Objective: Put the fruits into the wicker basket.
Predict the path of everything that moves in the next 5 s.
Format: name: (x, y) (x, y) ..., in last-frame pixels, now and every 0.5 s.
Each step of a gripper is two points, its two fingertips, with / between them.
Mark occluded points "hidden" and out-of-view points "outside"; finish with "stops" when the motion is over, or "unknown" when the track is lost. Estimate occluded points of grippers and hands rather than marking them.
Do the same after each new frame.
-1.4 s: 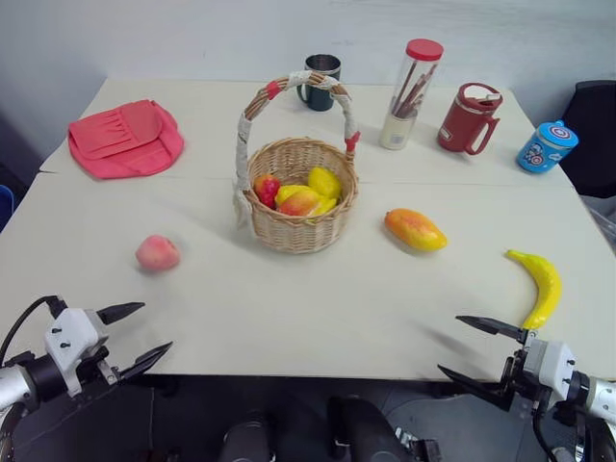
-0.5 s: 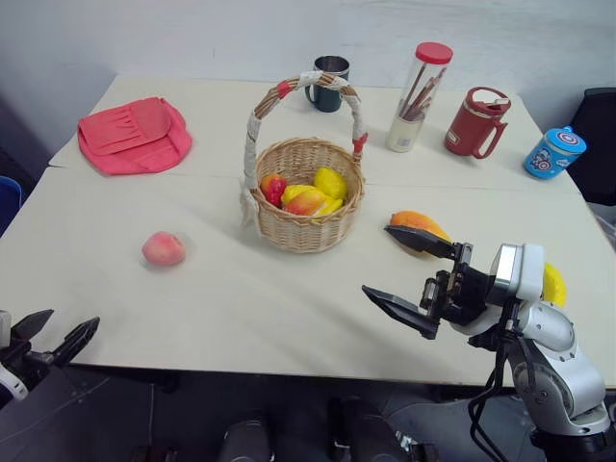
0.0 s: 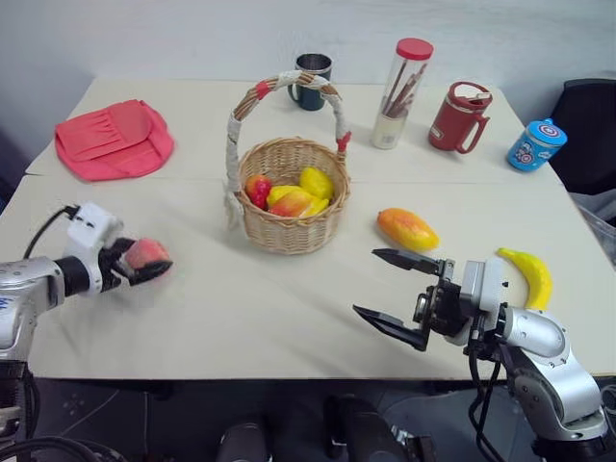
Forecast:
pink peach: (147, 257) (208, 223) (269, 188) (310, 181) (305, 199) (274, 199) (264, 190) (250, 191) (254, 190) (258, 191) (264, 192)
orange-yellow mango: (407, 229) (413, 231) (418, 232) (418, 232) (414, 231) (410, 229) (412, 228) (380, 180) (285, 151) (294, 192) (299, 201)
yellow banana: (534, 282) (540, 285) (546, 287) (547, 288) (540, 287) (535, 284) (541, 286) (527, 277) (534, 278) (538, 282) (544, 287)
wicker basket: (292, 183) (298, 183) (304, 184) (303, 183) (299, 184) (294, 184) (296, 182) (281, 181) (284, 180) (292, 180) (298, 182)
left gripper: (146, 244)/(173, 263) (204, 211)/(228, 233) (262, 179)/(282, 204) (290, 174)/(308, 202) (246, 208)/(260, 252) (201, 241)/(215, 284) (226, 244)/(244, 286) (200, 228)/(224, 268) (195, 227)/(223, 263) (219, 224)/(245, 263) (244, 219)/(263, 258)
right gripper: (372, 251)/(352, 306) (402, 251)/(376, 299) (431, 251)/(400, 293) (470, 260)/(429, 294) (530, 281)/(480, 307) (480, 228)/(447, 259) (399, 213)/(387, 234) (371, 166)/(353, 199) (279, 146)/(258, 167) (359, 179)/(338, 207) (578, 278)/(529, 295)

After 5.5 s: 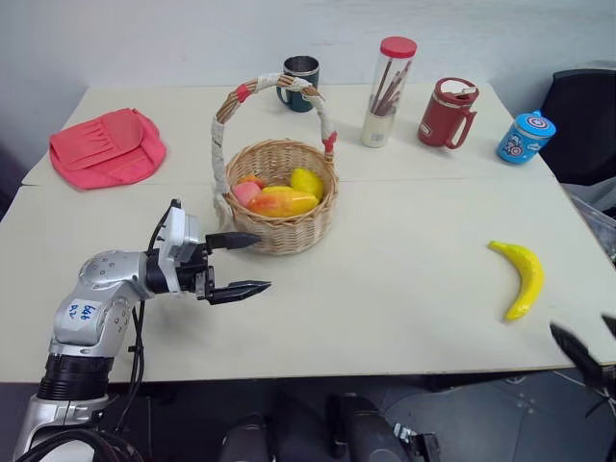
pink peach: (246, 194) (259, 193) (257, 192) (252, 190) (242, 191) (232, 193) (233, 193) (233, 193) (224, 200) (225, 201) (302, 191)
orange-yellow mango: (283, 203) (295, 203) (293, 202) (284, 198) (275, 198) (266, 197) (268, 198) (269, 197) (255, 209) (248, 216) (325, 215)
yellow banana: (526, 275) (545, 286) (403, 220) (282, 164) (274, 166) (267, 168) (268, 168) (268, 167) (263, 177) (269, 186) (352, 192)
wicker basket: (279, 185) (293, 183) (290, 181) (283, 178) (273, 178) (264, 178) (265, 178) (265, 178) (255, 187) (258, 194) (347, 193)
left gripper: (262, 239)/(271, 283) (261, 246)/(277, 293) (221, 240)/(247, 277) (184, 239)/(218, 266) (173, 225)/(211, 252) (162, 211)/(203, 239) (168, 217)/(209, 244) (173, 220)/(214, 247) (172, 216)/(213, 243) (174, 213)/(214, 240) (207, 206)/(239, 234)
right gripper: (602, 315)/(551, 323) (539, 276)/(521, 289) (402, 207)/(388, 220) (286, 147)/(272, 161) (318, 135)/(303, 159) (349, 123)/(333, 157) (331, 127)/(316, 158) (338, 140)/(321, 167) (295, 146)/(283, 181) (295, 168)/(291, 182) (393, 179)/(389, 187)

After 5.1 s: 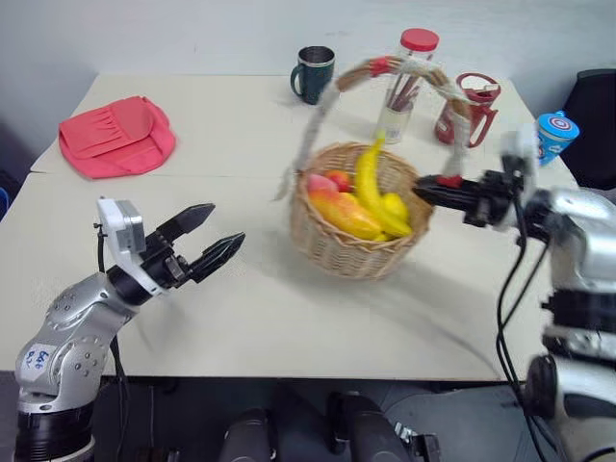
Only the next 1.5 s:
pink peach: (321, 189) (478, 172) (488, 182) (484, 182)
orange-yellow mango: (345, 215) (465, 180) (473, 180) (468, 182)
yellow banana: (372, 193) (521, 185) (530, 195) (526, 197)
wicker basket: (369, 193) (500, 187) (506, 194) (502, 195)
left gripper: (215, 205)/(244, 233) (245, 205)/(267, 237) (235, 245)/(254, 283) (209, 294)/(226, 335)
right gripper: (417, 180)/(412, 189) (545, 198)/(531, 208) (544, 231)/(506, 255) (461, 298)/(449, 346)

